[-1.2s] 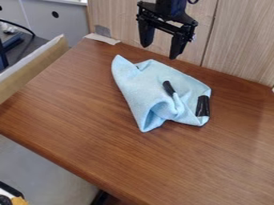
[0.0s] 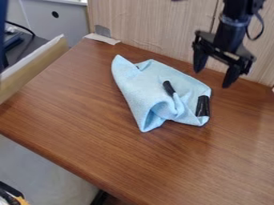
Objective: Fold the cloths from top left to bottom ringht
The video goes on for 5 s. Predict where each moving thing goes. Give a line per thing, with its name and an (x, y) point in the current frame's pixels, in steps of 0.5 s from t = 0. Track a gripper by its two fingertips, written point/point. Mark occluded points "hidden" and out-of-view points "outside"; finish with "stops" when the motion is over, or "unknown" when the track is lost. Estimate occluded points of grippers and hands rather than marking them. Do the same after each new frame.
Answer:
light blue cloth: (158, 92) (158, 92) (158, 92) (156, 93) (156, 95) (157, 93) (146, 91) (131, 89) (118, 90) (105, 97) (102, 99)
black robot gripper: (197, 72)/(225, 87) (197, 93)/(225, 105) (197, 115)/(224, 124) (192, 120)/(209, 123) (193, 121)/(201, 122) (199, 111)/(204, 112) (166, 92)/(170, 93) (123, 72)/(128, 72) (90, 73)/(94, 73) (71, 108)/(75, 108) (66, 116)/(76, 116)

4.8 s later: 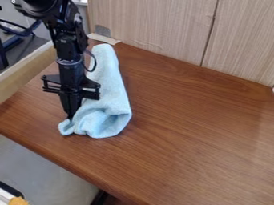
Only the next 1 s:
light blue cloth: (101, 99) (103, 99) (107, 99)
black robot gripper: (68, 119)/(73, 119) (62, 111)/(80, 113) (58, 105)/(87, 111)

